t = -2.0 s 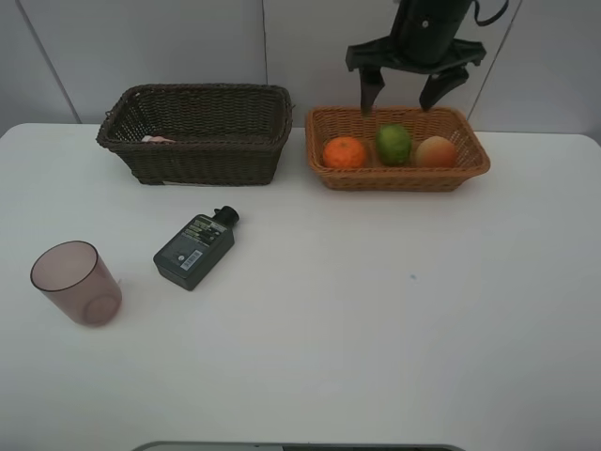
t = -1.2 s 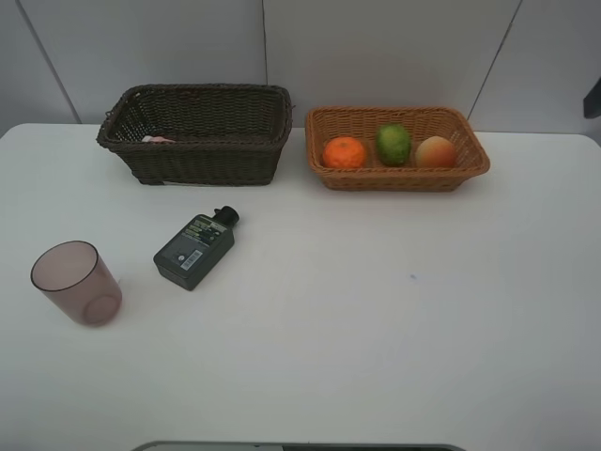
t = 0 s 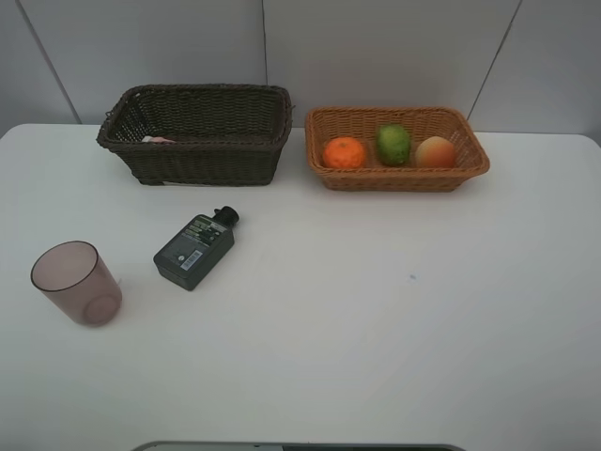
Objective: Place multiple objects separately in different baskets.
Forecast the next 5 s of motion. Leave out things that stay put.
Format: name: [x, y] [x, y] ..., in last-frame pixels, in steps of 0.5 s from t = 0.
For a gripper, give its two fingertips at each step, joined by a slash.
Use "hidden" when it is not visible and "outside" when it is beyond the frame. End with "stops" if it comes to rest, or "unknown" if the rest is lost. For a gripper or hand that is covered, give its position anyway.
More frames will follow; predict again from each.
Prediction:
left gripper: outside outside outside outside outside outside outside outside outside [26, 251]/[4, 245] [51, 264]/[23, 260]

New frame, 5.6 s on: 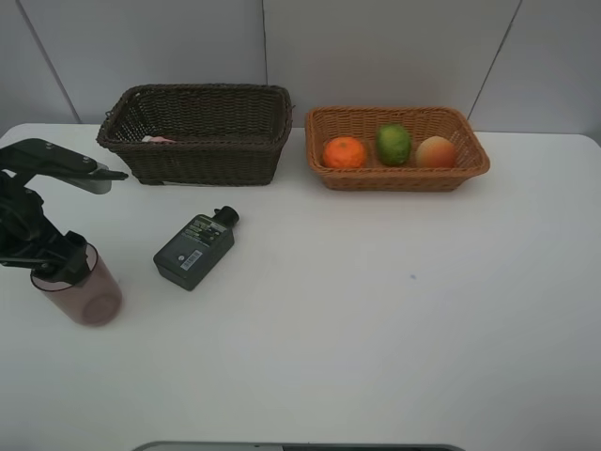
translucent pink cup: [77, 283] [77, 283] [78, 282] [80, 273] [77, 232] [74, 191] [103, 126] [164, 86] [215, 108] [214, 117] [212, 125]
left gripper: [81, 281]/[45, 278] [89, 286]/[57, 287] [84, 285]/[62, 286] [72, 274]/[61, 276] [66, 229]/[54, 233] [59, 185]/[48, 191] [86, 117]/[76, 128] [150, 77]/[140, 88] [209, 101]/[196, 103] [215, 115]/[198, 115] [220, 125]/[197, 121]

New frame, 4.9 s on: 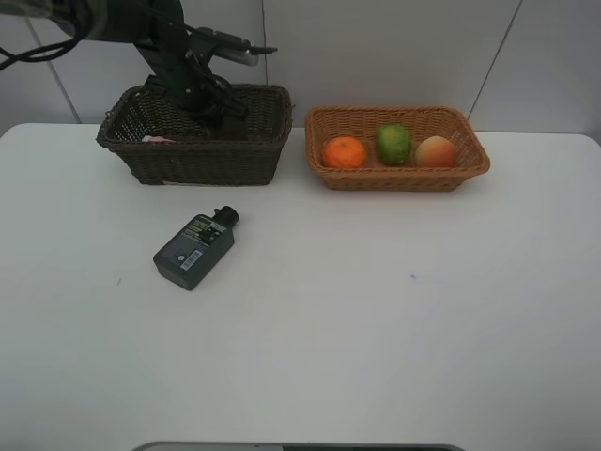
left gripper: [220, 128]/[199, 125] [224, 108]/[185, 100] [219, 120]/[172, 109] [207, 158]/[158, 143] [215, 217]/[168, 198] [213, 241]/[175, 221] [220, 237]/[180, 220] [220, 243]/[181, 225] [217, 259]/[178, 236] [217, 267]/[177, 241] [216, 269]/[179, 241]

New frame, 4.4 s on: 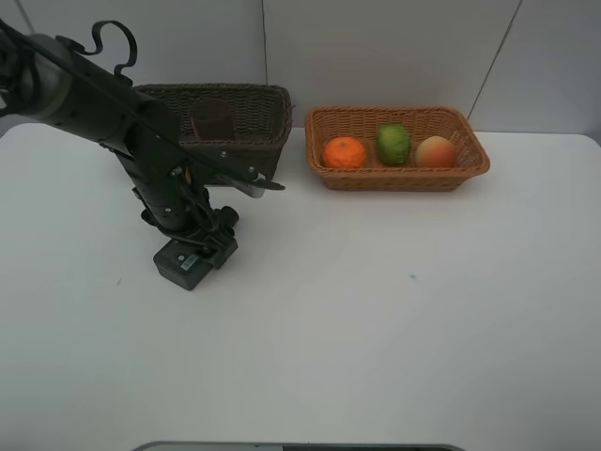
dark rectangular bottle: [195, 249] [196, 249] [196, 249] [192, 218] [185, 138] [164, 82] [154, 87] [158, 106] [162, 120] [169, 133] [169, 133]
left gripper: [218, 267]/[177, 241] [216, 269]/[179, 241] [216, 269]/[179, 241] [214, 238]/[176, 211] [209, 154]/[166, 131] [187, 96]/[141, 81] [176, 100]/[130, 91] [179, 116]/[134, 109] [181, 120]/[134, 115] [176, 90]/[123, 86] [85, 67]/[11, 66]

